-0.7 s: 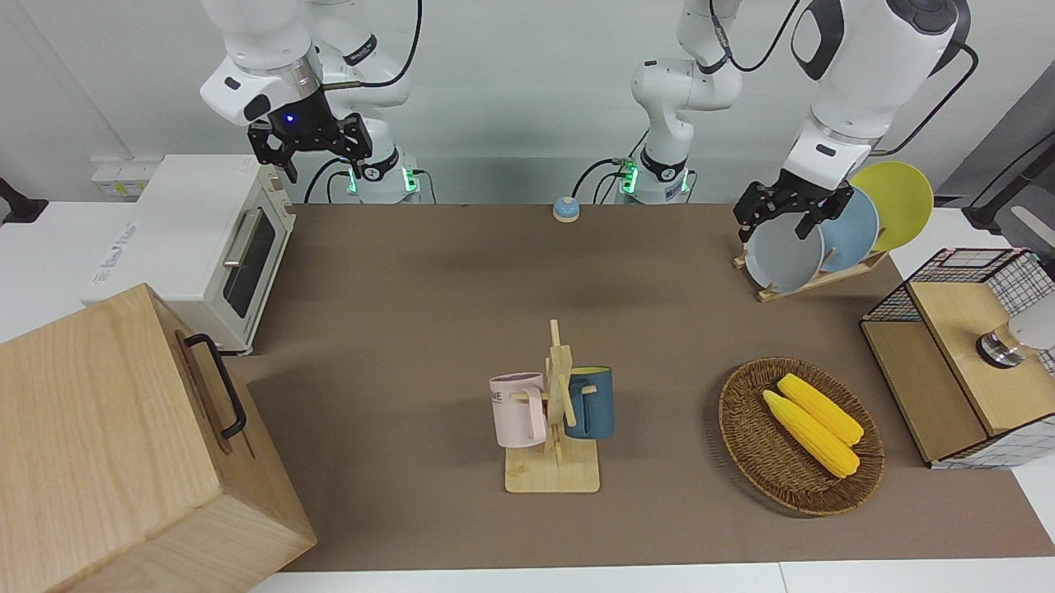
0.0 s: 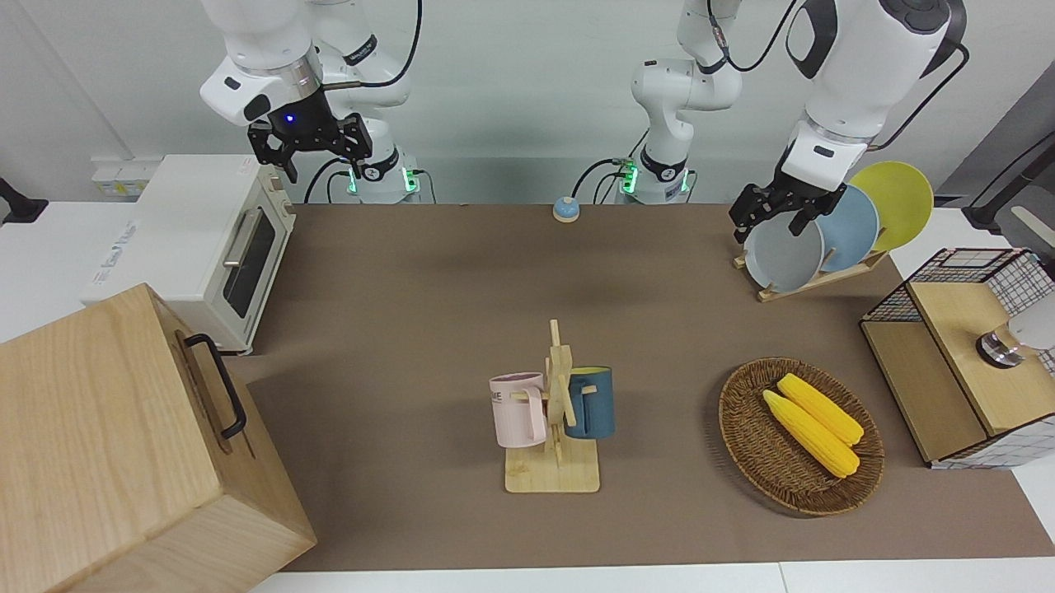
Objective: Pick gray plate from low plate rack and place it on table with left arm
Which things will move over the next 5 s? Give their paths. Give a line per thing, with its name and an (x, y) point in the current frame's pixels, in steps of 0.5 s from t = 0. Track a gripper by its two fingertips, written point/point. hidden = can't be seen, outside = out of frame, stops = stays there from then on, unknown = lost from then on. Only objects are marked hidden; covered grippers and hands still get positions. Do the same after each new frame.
gray plate: (785, 252) (785, 252) (785, 252) (785, 252) (785, 252) (789, 249) (778, 240) (763, 230) (676, 255) (665, 263) (661, 283)
right gripper: (740, 242)/(795, 234) (757, 239)/(813, 229) (772, 237)/(827, 224) (777, 238)/(810, 227) (782, 239)/(796, 229) (787, 236)/(795, 229) (780, 223)/(786, 217) (770, 207)/(775, 202) (701, 236)/(701, 229) (687, 246)/(687, 240) (687, 259)/(686, 247)

